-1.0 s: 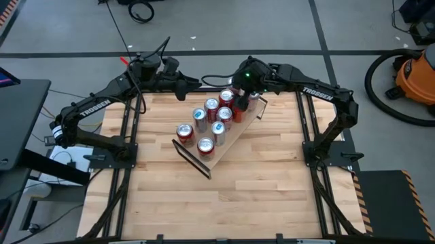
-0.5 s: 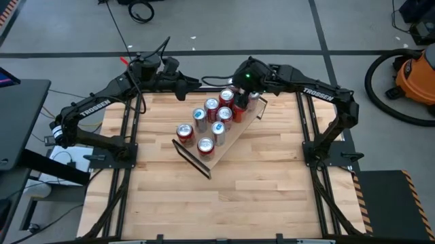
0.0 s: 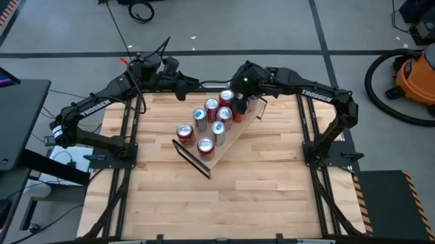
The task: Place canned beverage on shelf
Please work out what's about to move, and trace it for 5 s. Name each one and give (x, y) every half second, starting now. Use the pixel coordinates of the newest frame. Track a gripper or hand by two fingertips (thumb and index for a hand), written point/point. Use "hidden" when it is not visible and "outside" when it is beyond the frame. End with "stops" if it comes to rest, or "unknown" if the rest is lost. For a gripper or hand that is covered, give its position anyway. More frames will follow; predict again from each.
robot's left gripper: (199, 81)/(202, 84) (197, 80)/(200, 83) (200, 79)/(204, 83) (211, 83)/(216, 86) (215, 88)/(219, 91) (216, 90)/(220, 94) (207, 80)/(210, 85) (192, 89)/(193, 96) (172, 100)/(172, 105) (164, 109)/(163, 113) (162, 110)/(161, 111)
robot's right gripper: (230, 100)/(237, 85) (232, 98)/(239, 83) (228, 93)/(236, 78) (228, 94)/(236, 80) (228, 94)/(236, 80) (228, 95)/(236, 80) (231, 92)/(239, 77) (253, 98)/(259, 86) (272, 100)/(275, 94) (272, 106)/(270, 105) (280, 112)/(275, 111)

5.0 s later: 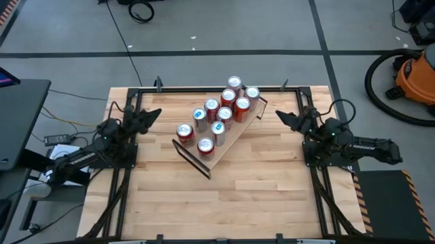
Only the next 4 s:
human hand: outside outside outside outside (10, 203)/(20, 207) (7, 204)/(17, 207) outside outside (1, 203)/(11, 206)
robot's right gripper: (280, 112)/(275, 111) (275, 119)/(275, 112) (272, 123)/(277, 110) stops

